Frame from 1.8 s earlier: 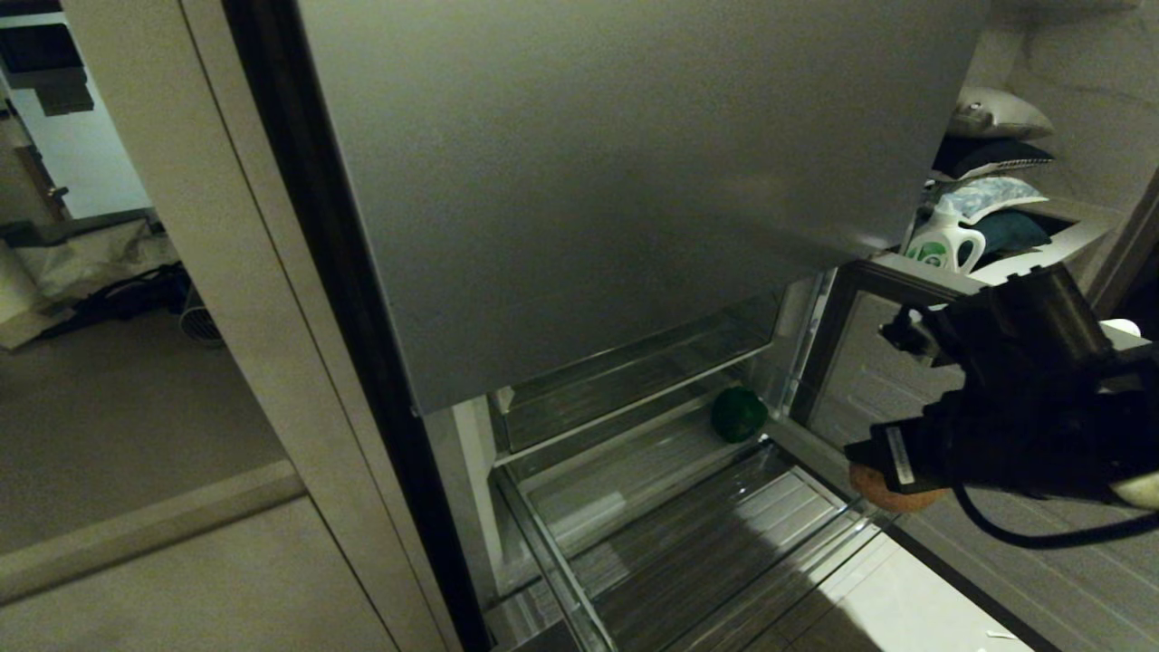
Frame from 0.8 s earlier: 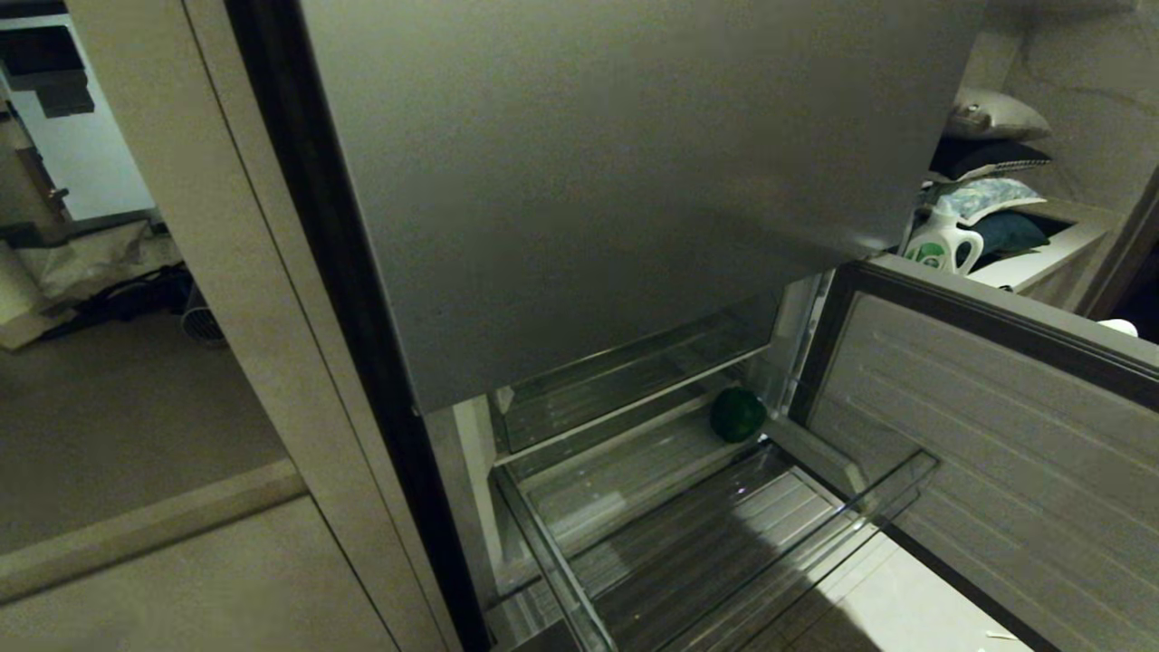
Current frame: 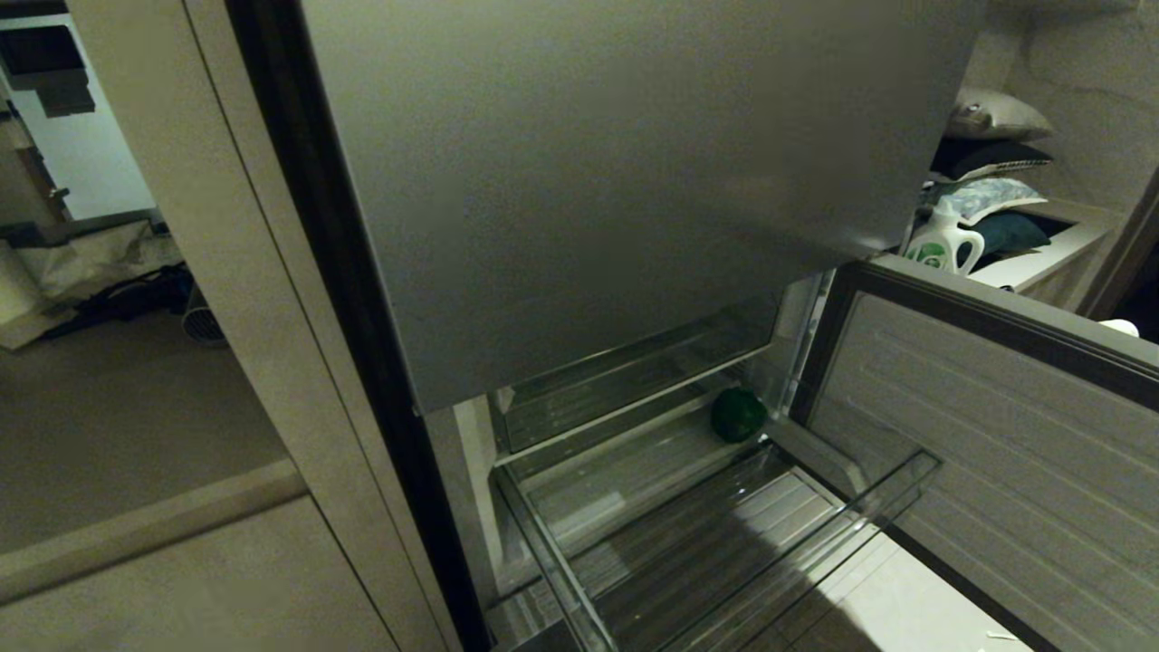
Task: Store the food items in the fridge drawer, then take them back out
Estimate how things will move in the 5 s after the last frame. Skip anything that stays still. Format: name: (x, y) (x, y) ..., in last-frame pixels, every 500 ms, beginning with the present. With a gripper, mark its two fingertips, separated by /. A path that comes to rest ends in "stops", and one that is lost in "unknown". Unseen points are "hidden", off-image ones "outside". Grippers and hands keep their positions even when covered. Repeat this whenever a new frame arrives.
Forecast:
robot's right gripper: outside outside outside outside outside outside outside outside outside outside (1151, 263)/(1153, 264)

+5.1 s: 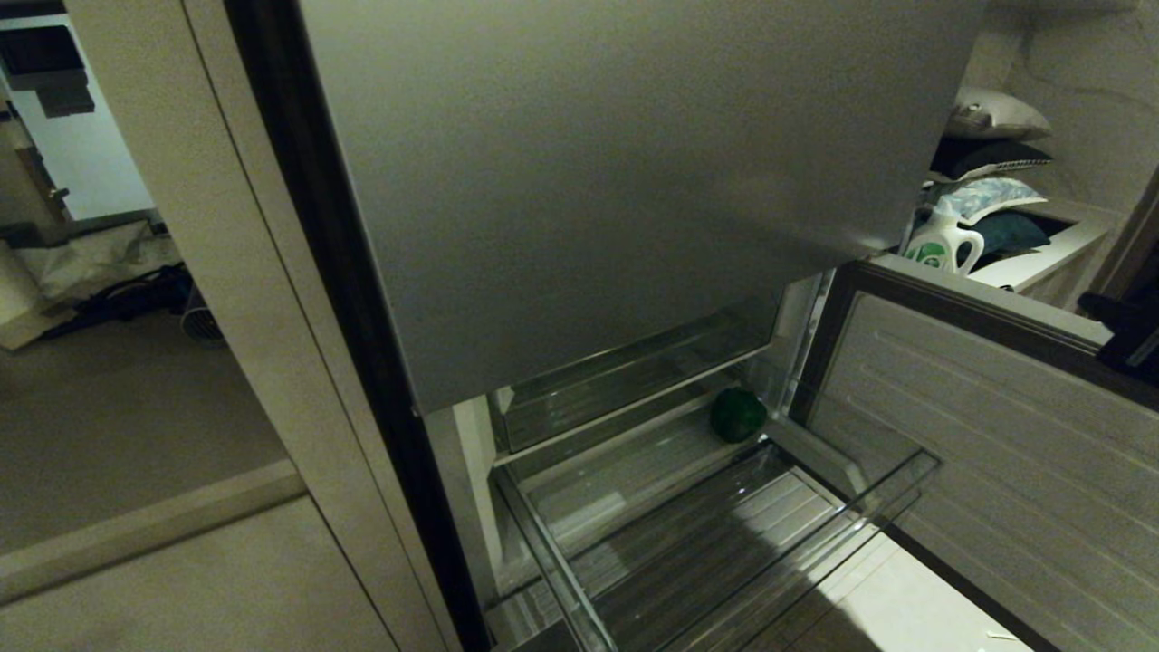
robot's right gripper: (1090, 299)/(1092, 300) (922, 345)/(924, 345) (862, 387)/(863, 387) (819, 417)/(820, 417) (792, 409)/(793, 408) (782, 390)/(784, 389) (759, 382)/(793, 379) (744, 389)/(794, 385) (733, 398)/(788, 392) (730, 406)/(788, 399) (725, 409)/(783, 403)

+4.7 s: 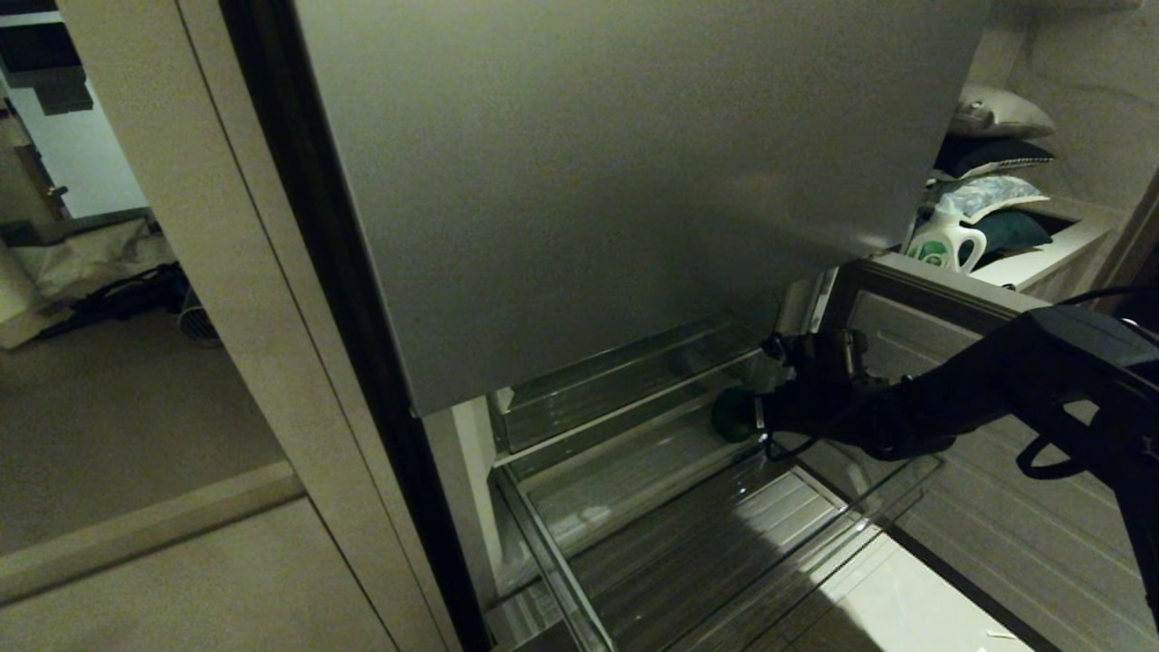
robot's right gripper: (727, 406)/(785, 400) (724, 411)/(783, 405) (723, 415)/(782, 409) (735, 414)/(768, 411) (752, 411)/(753, 411) (763, 408)/(765, 408) (754, 392)/(755, 392) (748, 391)/(749, 391) (756, 395)/(757, 395) (764, 370)/(765, 370) (751, 371)/(752, 371)

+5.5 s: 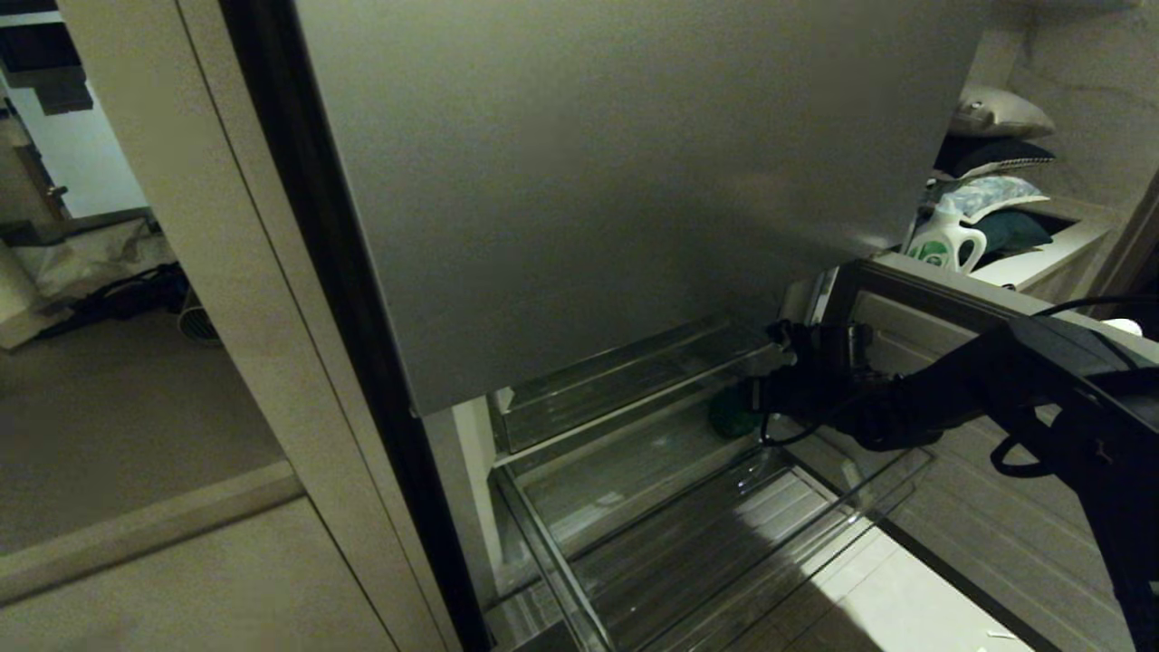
green bell pepper: (733, 411) (737, 416) (747, 427) (758, 438) (766, 446) stops
robot's right gripper: (743, 383)/(744, 383) (750, 396)/(751, 396) (768, 384)/(769, 384) (768, 404)/(769, 404) (769, 414)/(791, 412) (756, 416)/(802, 413) (746, 420)/(799, 418) (742, 427)/(798, 425) (738, 435)/(796, 433) stops

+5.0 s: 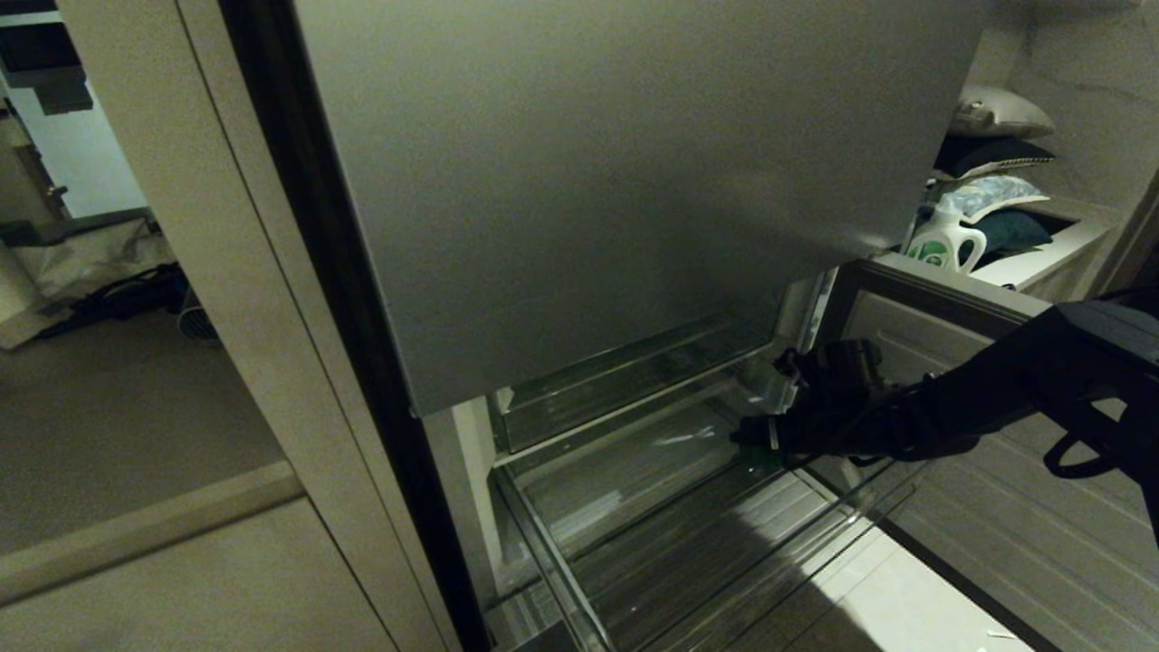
green bell pepper: (766, 446) (761, 444) (762, 437) (773, 420) (798, 404) (844, 403) (971, 410) (1145, 386) hidden hidden hidden
robot's right gripper: (734, 435)/(791, 433) (739, 440)/(783, 438) (744, 436)/(779, 434) (751, 418)/(787, 416) (770, 392)/(809, 390) (826, 404)/(870, 400) (923, 428)/(976, 422) outside outside outside outside

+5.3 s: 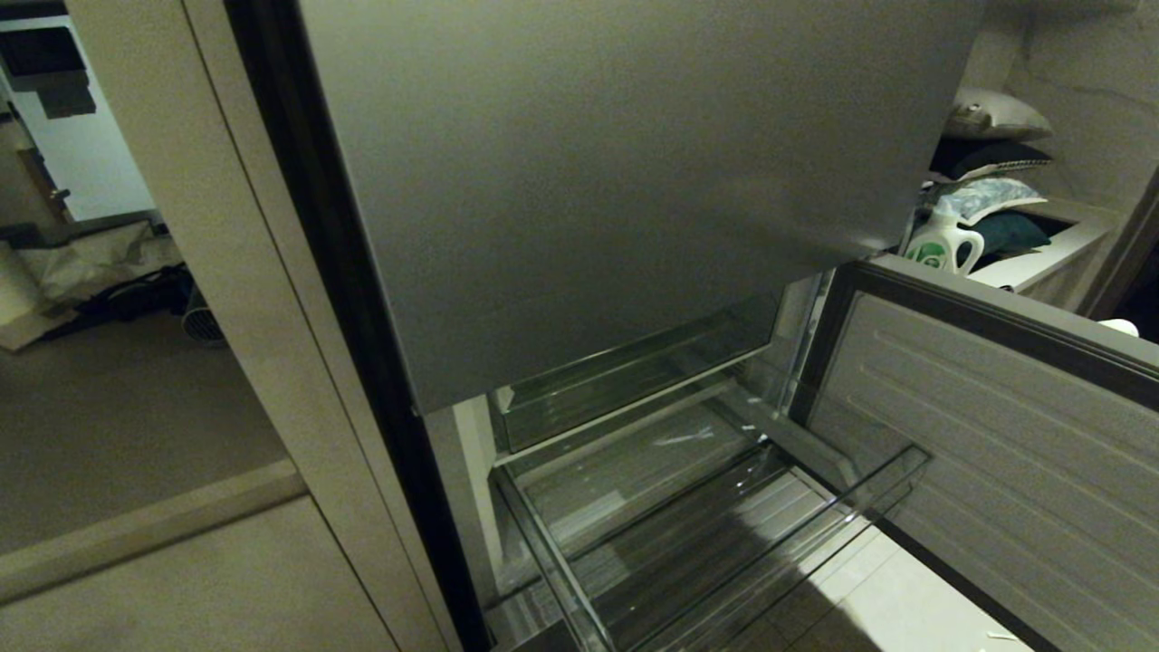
clear plastic fridge drawer: (697, 520) (697, 520) (697, 520) (697, 520) (697, 520) (697, 520) (697, 520) (697, 520) (697, 520) (683, 507) (665, 491)
robot's right gripper: outside outside outside outside outside outside outside (1004, 538)/(1006, 539) (917, 575)/(919, 576) (840, 546)/(841, 546) (788, 487)/(790, 487)

